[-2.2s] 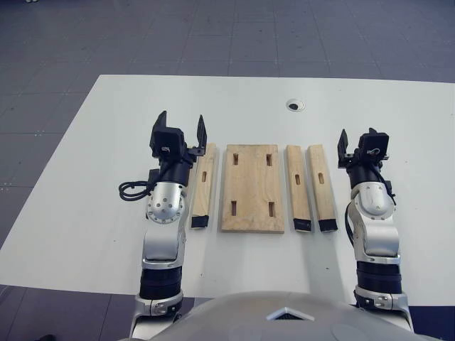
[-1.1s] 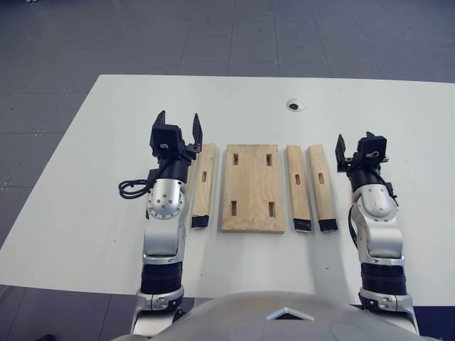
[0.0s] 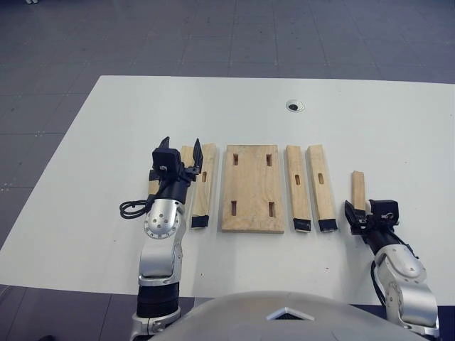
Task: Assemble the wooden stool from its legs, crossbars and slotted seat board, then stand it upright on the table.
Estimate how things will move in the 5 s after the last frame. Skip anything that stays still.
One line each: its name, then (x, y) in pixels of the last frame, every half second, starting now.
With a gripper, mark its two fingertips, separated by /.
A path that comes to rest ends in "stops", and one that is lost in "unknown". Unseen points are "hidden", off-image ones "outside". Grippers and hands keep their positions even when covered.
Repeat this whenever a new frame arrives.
short wooden crossbar with one black end: (358, 195) (363, 193) (363, 188) (289, 80) (269, 85) (259, 90) (255, 92) (203, 105) (158, 142) (165, 158) (165, 164)
left gripper: (168, 136)/(198, 138) (167, 137)/(196, 138) (166, 135)/(196, 136) (254, 63)/(260, 54) (258, 67)/(266, 57) (257, 69)/(265, 60) (252, 73)/(257, 66) (196, 87)/(204, 82) (149, 125)/(158, 122) (157, 143)/(166, 141) (158, 149)/(167, 147)
right gripper: (346, 200)/(370, 200) (358, 202)/(376, 203) (358, 198)/(373, 198) (291, 104)/(308, 96) (276, 111)/(291, 100) (268, 115)/(282, 103) (265, 121)/(282, 106) (279, 131)/(300, 115) (302, 143)/(323, 133) (305, 150)/(326, 141) (305, 150)/(326, 140)

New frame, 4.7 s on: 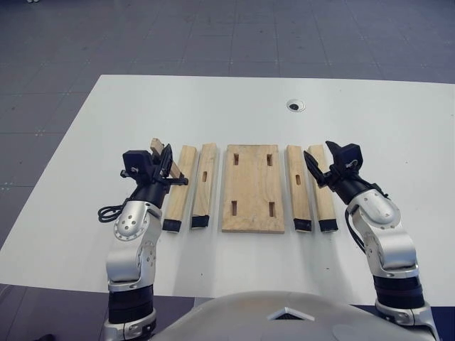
short wooden crossbar with one black end: (168, 160) (164, 166) (160, 172) (157, 176) (161, 170) (162, 167) (161, 167) (160, 167) (160, 168) (160, 170) (174, 170)
slotted wooden leg with black tip: (179, 188) (176, 192) (172, 196) (170, 198) (173, 193) (175, 190) (174, 190) (174, 190) (174, 190) (176, 190) (196, 190)
slotted wooden leg with black tip: (204, 185) (204, 185) (204, 185) (204, 185) (204, 185) (204, 185) (204, 185) (204, 185) (204, 185) (205, 185) (214, 185)
left gripper: (160, 146)/(169, 143) (156, 151)/(166, 150) (152, 157)/(162, 156) (151, 163)/(161, 161) (157, 167)/(170, 165) (153, 159)/(171, 159) (140, 134)/(163, 136) (137, 113)/(159, 113) (133, 99)/(155, 96) (130, 109)/(150, 106) (141, 125)/(160, 123)

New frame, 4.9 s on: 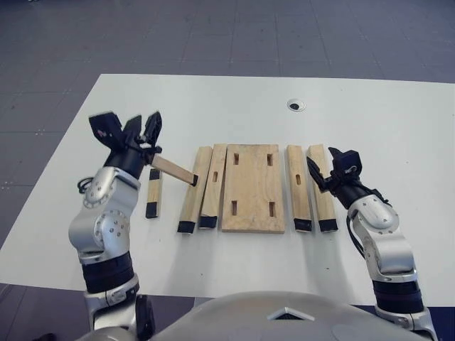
short wooden crossbar with one black end: (173, 170) (180, 170) (186, 170) (187, 165) (185, 162) (183, 161) (190, 117) (201, 45) (233, 23) (264, 36) (270, 46)
slotted wooden leg with black tip: (196, 190) (197, 190) (198, 190) (195, 186) (192, 183) (191, 182) (208, 140) (236, 69) (277, 48) (311, 60) (317, 70)
left gripper: (140, 115)/(159, 112) (143, 167)/(166, 167) (149, 208)/(175, 212) (166, 205)/(190, 215) (168, 197)/(191, 209) (169, 202)/(191, 210) (186, 173)/(205, 178) (208, 114)/(224, 117) (242, 97)/(253, 98) (269, 109)/(277, 109) (273, 119)/(281, 120)
right gripper: (307, 156)/(328, 147) (310, 155)/(331, 146) (312, 153)/(334, 144) (312, 150)/(334, 141) (313, 148)/(335, 139) (313, 148)/(335, 139) (310, 140)/(327, 135) (305, 125)/(315, 128) (299, 102)/(295, 111) (293, 83)/(279, 94) (289, 81)/(277, 91)

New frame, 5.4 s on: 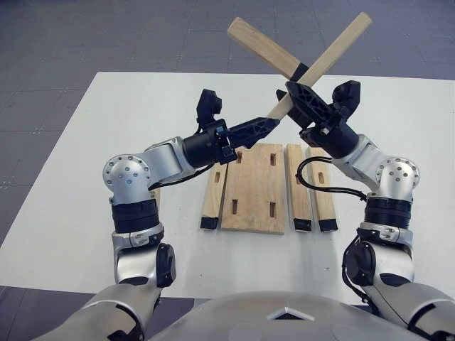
short wooden crossbar with one black end: (268, 50) (261, 56) (265, 66) (280, 78) (271, 89) (261, 101) (254, 108) (249, 112) (245, 121) (243, 126) (243, 130)
slotted wooden leg with black tip: (314, 73) (306, 81) (308, 86) (319, 88) (312, 95) (305, 101) (296, 107) (286, 110) (279, 118) (277, 125) (278, 132)
slotted wooden leg with black tip: (215, 186) (215, 186) (215, 186) (215, 186) (211, 185) (208, 184) (203, 182) (198, 179) stops
slotted wooden seat board: (254, 188) (254, 188) (254, 188) (253, 188) (249, 189) (244, 189) (239, 189) (234, 188) stops
left gripper: (272, 121)/(280, 121) (269, 125)/(279, 126) (253, 143)/(265, 150) (225, 174)/(239, 193) (220, 175)/(230, 198) (215, 177)/(222, 203) (210, 175)/(214, 203) (203, 170)/(207, 198) stops
right gripper: (286, 82)/(277, 90) (279, 90)/(272, 96) (280, 97)/(278, 102) (288, 107)/(295, 106) (281, 118)/(290, 113) (275, 130)/(285, 120) (268, 136)/(280, 124) (262, 136)/(274, 124) (259, 144)/(271, 131) (257, 151)/(270, 138) (257, 155)/(272, 141)

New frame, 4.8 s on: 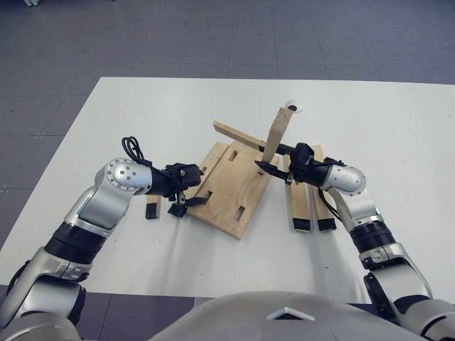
short wooden crossbar with one black end: (240, 136) (248, 119) (245, 120) (238, 119) (239, 118) (240, 117) (246, 121) (246, 121) (249, 120) (252, 118) (255, 117)
slotted wooden leg with black tip: (274, 139) (284, 120) (280, 117) (274, 116) (275, 115) (276, 114) (286, 115) (285, 114) (288, 113) (291, 108) (293, 103)
slotted wooden seat board: (235, 189) (235, 183) (235, 182) (232, 181) (232, 181) (232, 180) (243, 185) (243, 185) (247, 185) (257, 182) (264, 181)
left gripper: (204, 173)/(207, 200) (205, 170)/(211, 198) (208, 171)/(212, 198) (204, 170)/(209, 198) (204, 170)/(209, 198) (205, 170)/(210, 197) (218, 178)/(225, 203) (200, 168)/(209, 188) (206, 184)/(217, 204) (218, 179)/(229, 199) (227, 175)/(239, 195)
right gripper: (255, 161)/(270, 146) (261, 146)/(274, 133) (259, 146)/(271, 131) (253, 144)/(265, 130) (253, 149)/(264, 130) (252, 154)/(264, 131) (303, 125)/(324, 110) (337, 0)/(373, 0) (325, 0)/(360, 0) (296, 0)/(330, 0) (274, 0)/(306, 0)

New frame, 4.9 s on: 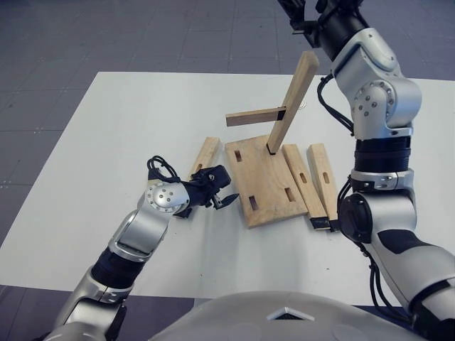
slotted wooden leg with black tip: (327, 188) (327, 188) (327, 188) (327, 188) (326, 188) (327, 186) (330, 183) (333, 181) (315, 132) (282, 52) (242, 24)
left gripper: (227, 175)/(239, 195) (227, 175)/(239, 195) (227, 175)/(239, 195) (227, 175)/(239, 195) (193, 166)/(210, 180) (182, 161)/(201, 174) (186, 160)/(206, 173) (190, 158)/(210, 172) (200, 117)/(217, 125) (213, 49)/(227, 47) (234, 21)/(238, 0)
right gripper: (274, 0)/(306, 0) outside outside outside (331, 190)/(360, 183) (331, 193)/(358, 186) (332, 197)/(356, 191) (332, 202)/(354, 196) (313, 155)/(332, 156) (280, 74)/(296, 85) (250, 58)/(267, 63)

